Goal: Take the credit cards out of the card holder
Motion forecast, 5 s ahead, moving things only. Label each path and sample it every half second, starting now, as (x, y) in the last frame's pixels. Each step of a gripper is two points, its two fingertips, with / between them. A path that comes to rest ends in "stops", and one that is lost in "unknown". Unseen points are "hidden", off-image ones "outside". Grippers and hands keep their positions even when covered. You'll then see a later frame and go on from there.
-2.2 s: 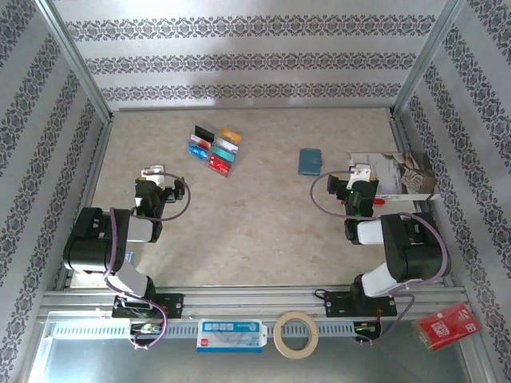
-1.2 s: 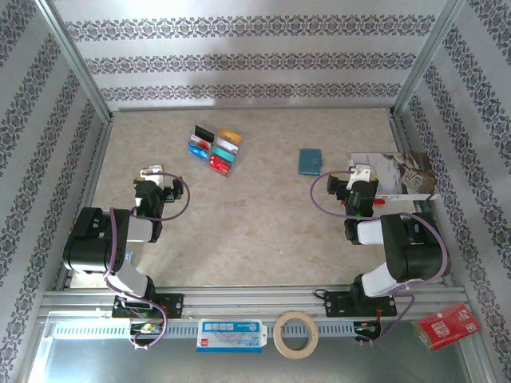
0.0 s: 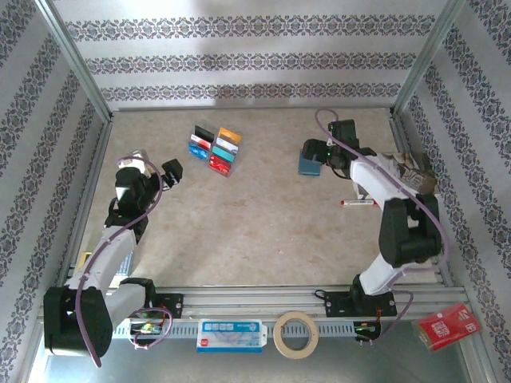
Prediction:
teal card holder: (310, 161) (305, 166) (300, 171) (277, 190) (257, 205) (256, 204) (256, 204) (255, 204) (256, 203) (251, 193) hidden
robot's left gripper: (152, 168)/(175, 159) (169, 173)/(190, 166) (181, 178)/(199, 169) (204, 180)/(221, 173) (220, 194)/(234, 187) (236, 201)/(246, 196) (237, 207)/(247, 200) (243, 210)/(251, 204) (249, 207)/(253, 203) (247, 195)/(248, 194) (236, 185)/(239, 185)
robot's right gripper: (308, 149)/(331, 155) (303, 148)/(318, 152) (296, 159)/(311, 162) (275, 179)/(289, 179) (256, 190)/(268, 190) (262, 193)/(269, 195) (260, 193)/(265, 195) (259, 192)/(265, 195) (259, 191)/(264, 194) (261, 174)/(278, 174) (270, 165)/(285, 171)

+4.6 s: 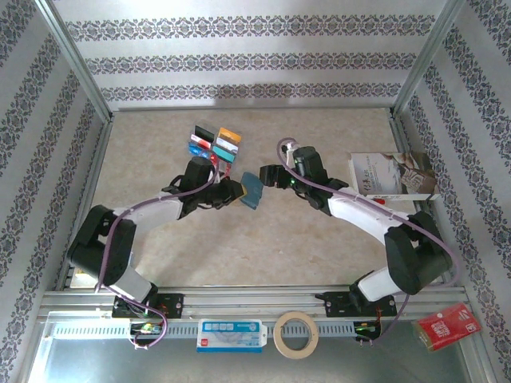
teal card holder: (250, 191) hidden (255, 199) (255, 201) (253, 200) (255, 204) (256, 208) (253, 210) (247, 212) stops
robot's left gripper: (244, 192)/(246, 191) (237, 184)/(240, 185) (245, 193)/(252, 200) (230, 193)/(249, 201) (194, 199)/(221, 197) (208, 205)/(229, 199) (228, 210)/(242, 201) (231, 212)/(243, 203) (231, 212)/(239, 207) (235, 215)/(241, 211) (240, 213)/(245, 209)
robot's right gripper: (261, 171)/(279, 170) (275, 165)/(290, 172) (299, 169)/(314, 179) (272, 171)/(285, 176) (243, 184)/(254, 185) (261, 200)/(273, 204) (262, 195)/(274, 197) (255, 209)/(265, 210) (254, 205)/(262, 206) stops

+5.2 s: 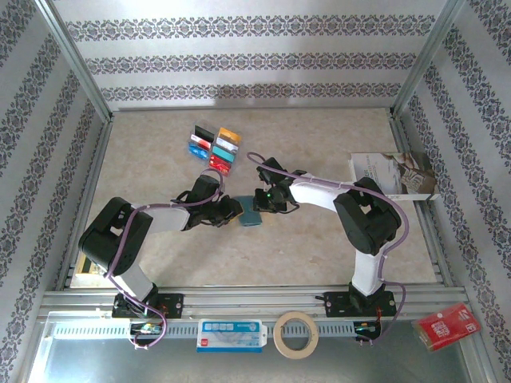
teal card holder: (248, 211) (249, 208) (249, 207) (249, 207) (249, 207) (249, 208) (248, 208) (245, 209) (239, 210) (236, 211) (241, 209)
robot's left gripper: (241, 212)/(244, 210) (244, 208)/(245, 207) (244, 207)/(245, 207) (244, 208)/(245, 207) (244, 207)/(245, 206) (244, 207)/(245, 207) (241, 208)/(246, 205) (211, 202)/(228, 192) (207, 202)/(224, 192) (212, 200)/(225, 193) (220, 200)/(230, 194)
robot's right gripper: (256, 208)/(261, 208) (255, 201)/(261, 202) (249, 205)/(256, 206) (248, 206)/(255, 206) (258, 204)/(262, 203) (263, 205)/(268, 205) (262, 204)/(263, 204) (253, 196)/(254, 196) (244, 195)/(245, 195) (245, 193)/(245, 193) (264, 189)/(265, 190)

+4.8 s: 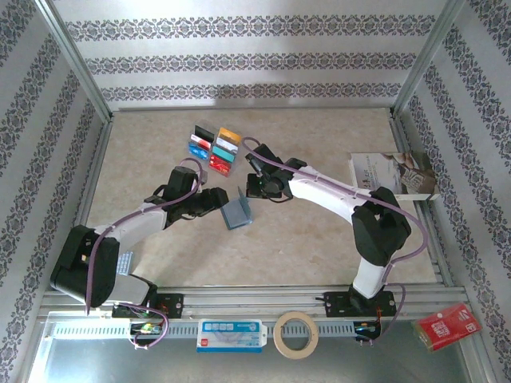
robot's left gripper: (218, 203)/(228, 197) (221, 200)/(231, 194) (227, 199)/(236, 194) (230, 196)/(241, 191) (231, 200)/(237, 197) (223, 196)/(229, 192) (223, 203)/(230, 198) (226, 203)/(230, 200) (225, 203)/(228, 202) (225, 207)/(228, 206) (225, 203)/(228, 201)
robot's right gripper: (254, 191)/(254, 191) (271, 192)/(272, 192) (269, 198)/(270, 199) (266, 184)/(276, 186) (245, 186)/(251, 187) (245, 199)/(251, 200) (243, 203)/(254, 204) (240, 207)/(253, 207) (230, 200)/(242, 199) (238, 209)/(249, 207) (242, 208)/(248, 207)

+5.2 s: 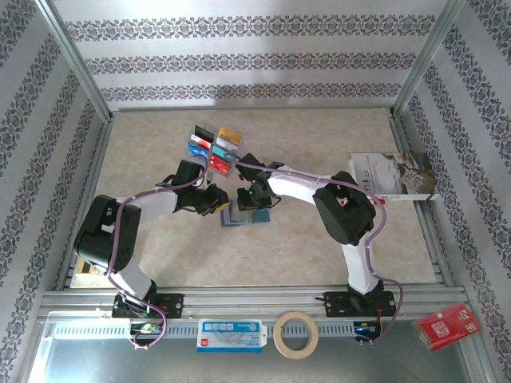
robot's left gripper: (228, 203)/(230, 200) (231, 197)/(234, 195) (233, 201)/(236, 199) (238, 203)/(240, 201) (243, 203)/(247, 201) (252, 201)/(260, 196) (245, 193)/(252, 189) (225, 195)/(230, 192) (232, 204)/(236, 202) (233, 204)/(236, 202) (231, 200)/(235, 199)
robot's right gripper: (242, 208)/(248, 208) (242, 208)/(248, 208) (242, 208)/(248, 208) (242, 204)/(248, 204) (250, 189)/(256, 190) (262, 182)/(269, 184) (262, 182)/(270, 184) (234, 187)/(240, 187) (242, 198)/(248, 199) (249, 205)/(254, 206) (246, 198)/(249, 199)

